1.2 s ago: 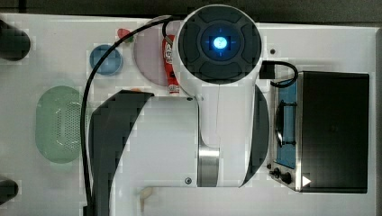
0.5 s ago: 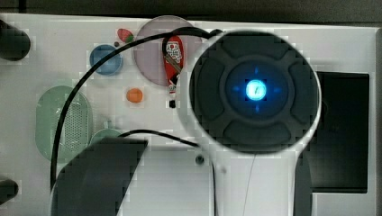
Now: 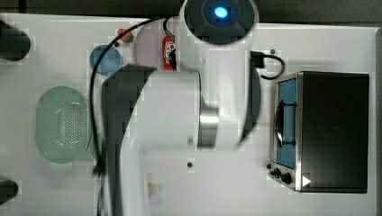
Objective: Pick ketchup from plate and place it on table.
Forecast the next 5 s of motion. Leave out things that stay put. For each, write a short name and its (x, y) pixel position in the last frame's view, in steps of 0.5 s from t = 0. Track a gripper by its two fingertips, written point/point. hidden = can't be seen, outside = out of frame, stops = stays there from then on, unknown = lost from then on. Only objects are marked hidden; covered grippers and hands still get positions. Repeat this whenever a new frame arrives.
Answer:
red ketchup bottle: (173, 63) (173, 63) (173, 63) (173, 63) hidden hidden hidden hidden hidden (203, 140) (198, 141)
gripper: (211, 98)/(184, 71) (199, 88)/(175, 71) (196, 69)/(171, 62) (192, 64)/(167, 62) (187, 62)/(164, 61) (186, 60)/(169, 59) (185, 64)/(167, 61) (195, 64)/(171, 60) (222, 93)/(197, 86) (218, 125)/(199, 119) (210, 139)/(192, 134)

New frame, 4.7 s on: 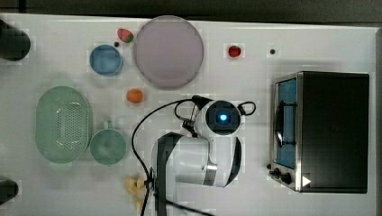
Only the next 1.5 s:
gripper: (212, 135)/(195, 129) (212, 138)/(190, 132) (216, 132)/(190, 122) (221, 122)/(188, 96)

